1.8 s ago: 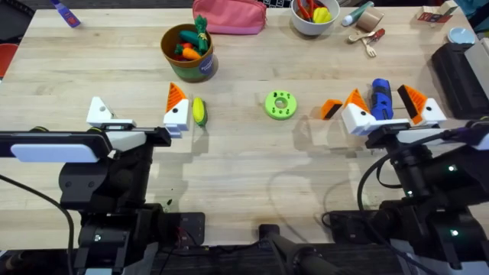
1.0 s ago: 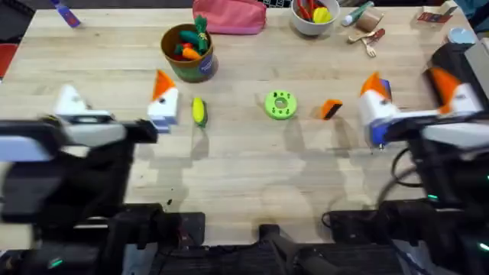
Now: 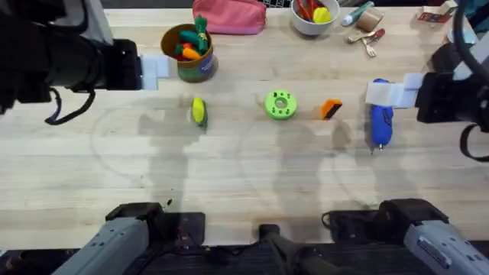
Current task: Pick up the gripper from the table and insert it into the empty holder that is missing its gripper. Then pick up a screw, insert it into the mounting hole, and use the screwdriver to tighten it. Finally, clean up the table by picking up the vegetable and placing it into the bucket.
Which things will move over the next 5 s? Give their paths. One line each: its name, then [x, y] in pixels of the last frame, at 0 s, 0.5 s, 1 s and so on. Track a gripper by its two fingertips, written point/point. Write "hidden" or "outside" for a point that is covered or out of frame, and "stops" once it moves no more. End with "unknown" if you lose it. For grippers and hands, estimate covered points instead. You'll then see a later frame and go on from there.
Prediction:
left gripper: [88, 67]/[170, 67] [118, 80]/[195, 86] [145, 93]/[215, 103] [159, 105]/[217, 114] [165, 108]/[215, 117] [179, 109]/[202, 118] [182, 109]/[198, 118] [181, 101]/[198, 109] [178, 86]/[196, 93] [170, 74]/[188, 80] [155, 65]/[190, 70]

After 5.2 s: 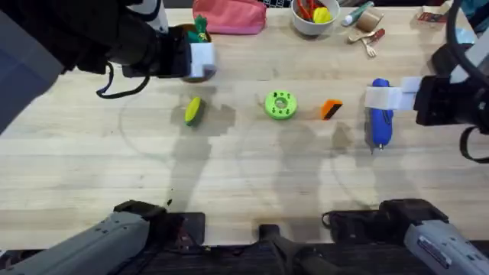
left gripper: [139, 64]/[205, 70] [122, 58]/[209, 63] [116, 40]/[201, 44] [124, 42]/[200, 55] [132, 49]/[206, 68] [139, 60]/[215, 82] [147, 70]/[224, 96] [168, 86]/[236, 120] [192, 103]/[248, 147] [196, 105]/[250, 152] [196, 105]/[250, 154]

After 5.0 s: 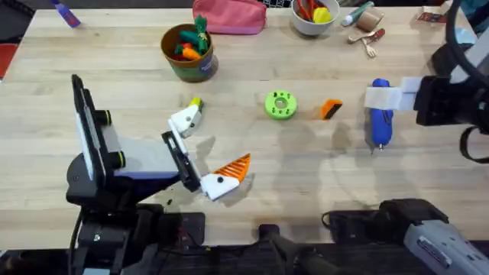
orange gripper finger with black pad: [331, 109] [331, 109] [331, 109] [331, 109] [331, 109] [331, 109] [331, 109] [331, 109] [331, 110] [331, 108] [325, 70]
right gripper: [371, 93]/[434, 95] [371, 94]/[434, 96] [366, 92]/[427, 97] [355, 87]/[412, 100] [340, 97]/[391, 110] [326, 100]/[373, 111] [319, 100]/[355, 108] [322, 105]/[345, 109] [330, 105]/[338, 109] [330, 104]/[338, 108] [324, 64]/[329, 74]

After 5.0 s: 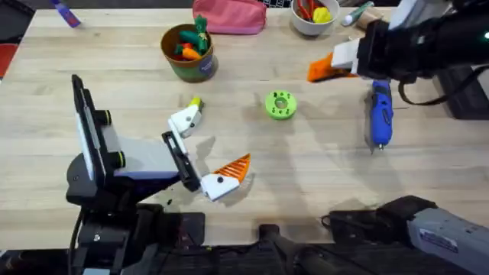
orange gripper finger with black pad: [325, 70] [279, 31] [250, 93] [235, 109] [222, 124] [213, 124] [211, 125] [209, 121] [201, 120] stops
right gripper: [324, 64]/[329, 74] [284, 26]/[290, 37] [255, 88]/[260, 95] [239, 103]/[245, 110] [227, 117]/[233, 125] [219, 116]/[225, 125] [216, 117]/[222, 125] [212, 114]/[219, 122] [202, 113]/[209, 121] stops

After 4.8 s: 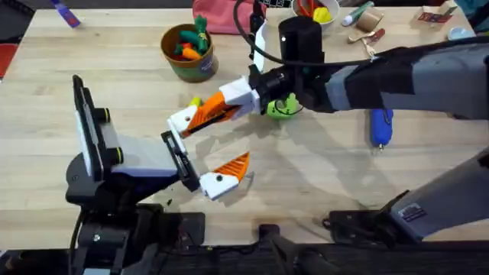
left gripper: [196, 105]/[249, 152] [196, 105]/[249, 152] [220, 112]/[249, 153] [225, 114]/[249, 153] stops
right gripper: [202, 113]/[209, 121] [201, 114]/[208, 122] [196, 112]/[209, 125] [196, 105]/[213, 124] [240, 85]/[263, 102] [258, 81]/[291, 84] [262, 88]/[299, 81] [260, 99]/[291, 91] [261, 101]/[287, 94] [262, 100]/[284, 94] [264, 99]/[281, 94]

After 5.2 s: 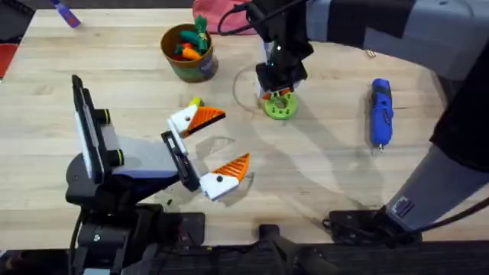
small black screw: [276, 95] [276, 95] [276, 95] [276, 95] [278, 80] hidden hidden hidden hidden hidden hidden
right gripper: [265, 99]/[280, 94] [265, 98]/[280, 94] [270, 97]/[279, 95] [273, 97]/[278, 95] [275, 81]/[280, 79] [250, 76]/[256, 76] [206, 86]/[212, 88] [192, 109]/[198, 112] [189, 118]/[195, 120] stops

